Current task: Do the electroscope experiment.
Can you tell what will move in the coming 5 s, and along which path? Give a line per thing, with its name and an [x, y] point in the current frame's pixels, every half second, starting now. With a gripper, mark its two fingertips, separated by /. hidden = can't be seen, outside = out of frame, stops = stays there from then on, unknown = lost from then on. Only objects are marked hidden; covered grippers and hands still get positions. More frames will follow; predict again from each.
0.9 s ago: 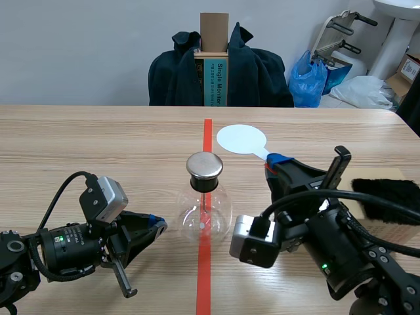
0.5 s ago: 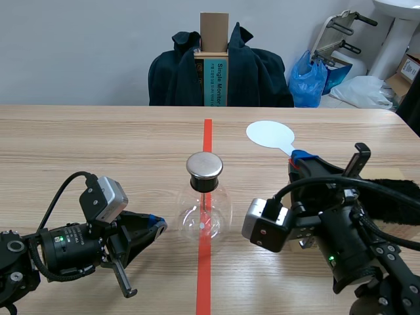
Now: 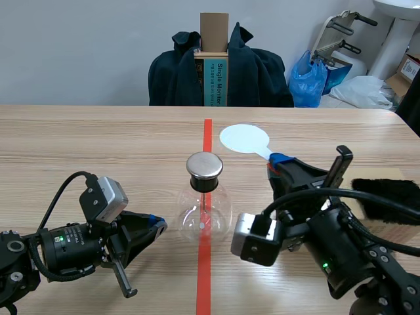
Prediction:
white paddle with red-taped handle: [250, 143] [213, 159] [232, 151] [255, 144] [289, 145] [322, 170] [339, 204] [339, 207] [339, 211] stops
robot's left gripper: [163, 224]/[163, 224] [163, 224]/[163, 224] [163, 224]/[163, 224] [163, 224]/[163, 224] [163, 224]/[163, 224] [162, 222]/[162, 222] [162, 220]/[162, 220] [160, 220]/[160, 220] [131, 214]/[142, 238] [103, 213]/[131, 284] [101, 207]/[130, 278]
robot's right gripper: [271, 160]/[271, 159] [239, 174]/[239, 173] [241, 173]/[241, 172] [278, 160]/[279, 159] [305, 159]/[305, 158] [349, 198]/[349, 197] [359, 213]/[360, 212] [354, 212]/[354, 211] [350, 238]/[363, 219] [354, 275]/[402, 226] [382, 215]/outside

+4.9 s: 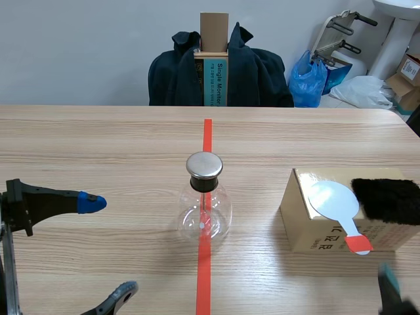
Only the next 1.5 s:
robot's right gripper: [388, 265]/outside [361, 153]/outside [332, 105]/[405, 51] [281, 135]/[347, 84]

